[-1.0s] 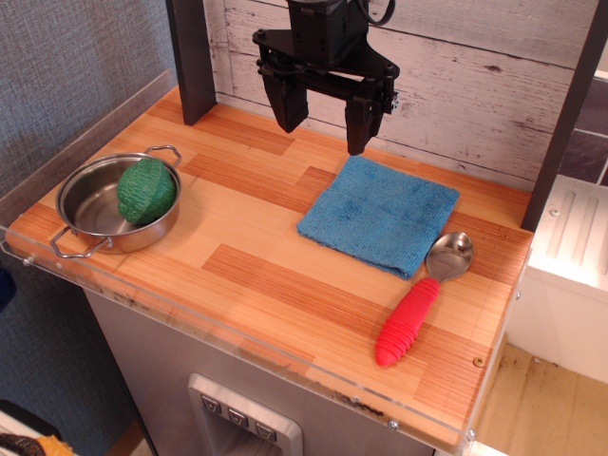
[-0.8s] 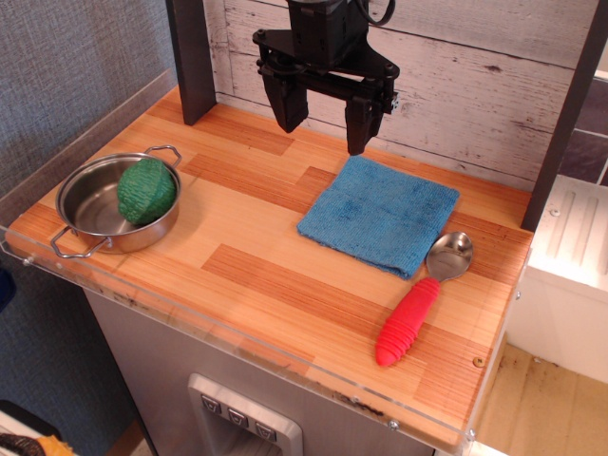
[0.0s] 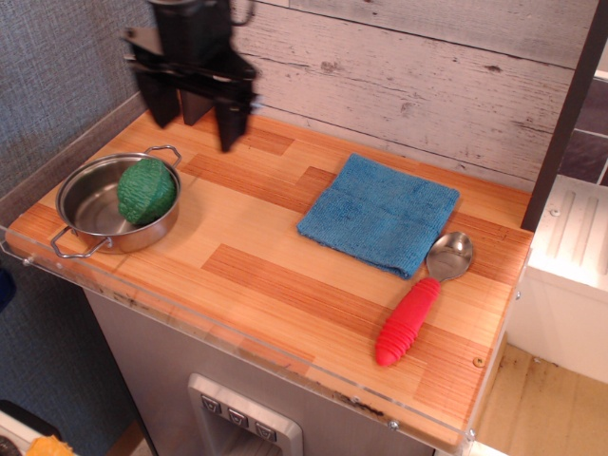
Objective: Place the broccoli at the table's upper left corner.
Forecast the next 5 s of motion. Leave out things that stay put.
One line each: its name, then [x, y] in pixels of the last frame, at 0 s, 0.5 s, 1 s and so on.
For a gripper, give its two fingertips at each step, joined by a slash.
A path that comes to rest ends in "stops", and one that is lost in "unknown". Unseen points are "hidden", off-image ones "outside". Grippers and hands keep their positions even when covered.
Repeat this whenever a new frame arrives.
green toy broccoli: [145, 192] [145, 192] [146, 194] [144, 194] [137, 186] [141, 164] [164, 79] [233, 99] [248, 116] [251, 132] [252, 135]
black robot gripper: [162, 126]/[226, 150] [87, 152]/[150, 175] [68, 187]/[128, 206] [87, 193]/[146, 213] [105, 200]/[152, 217] [114, 186]/[154, 198] [140, 105]/[181, 114] [210, 124]/[247, 131] [225, 139]/[259, 146] [209, 132]/[263, 141] [219, 92]/[282, 102]

